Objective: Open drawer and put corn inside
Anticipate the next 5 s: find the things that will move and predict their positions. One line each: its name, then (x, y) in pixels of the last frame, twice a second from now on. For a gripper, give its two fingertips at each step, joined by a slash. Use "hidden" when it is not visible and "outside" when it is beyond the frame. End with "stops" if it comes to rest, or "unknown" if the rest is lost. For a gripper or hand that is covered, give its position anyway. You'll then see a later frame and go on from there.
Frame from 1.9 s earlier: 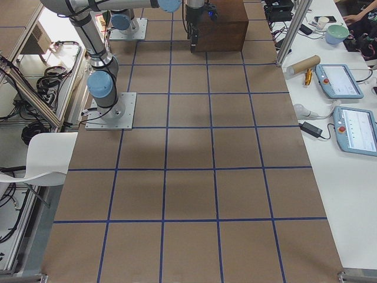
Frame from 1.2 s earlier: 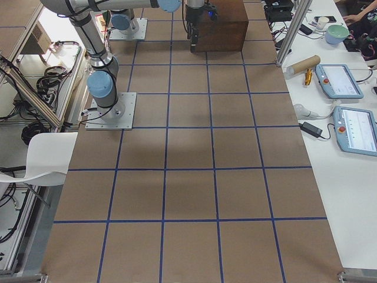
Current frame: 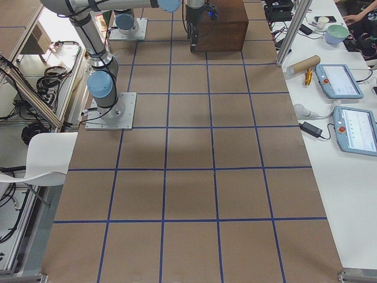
robot's left gripper: outside outside outside outside outside (210, 1)/(212, 3) (212, 4)/(213, 5) (211, 7)/(212, 8) stops

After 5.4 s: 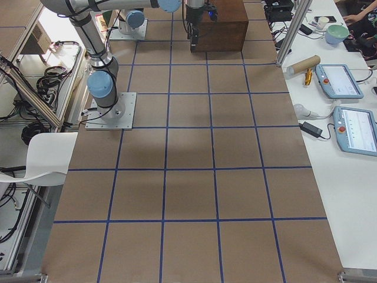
robot's left gripper: (208, 4)/(209, 6) (206, 1)/(207, 3) outside/(207, 1) outside/(206, 1) outside outside outside outside outside/(205, 1) outside/(203, 5) (202, 2)/(202, 7)

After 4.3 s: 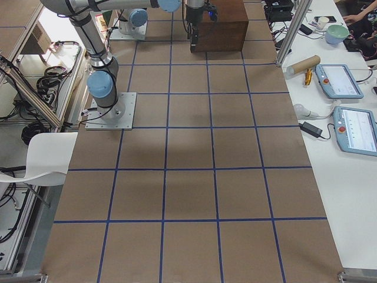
robot's left gripper: outside/(203, 4) (203, 2)/(202, 7) (202, 3)/(202, 8) (202, 5)/(202, 7) (202, 5)/(202, 7) (203, 1)/(203, 3) outside outside outside outside outside/(211, 1)

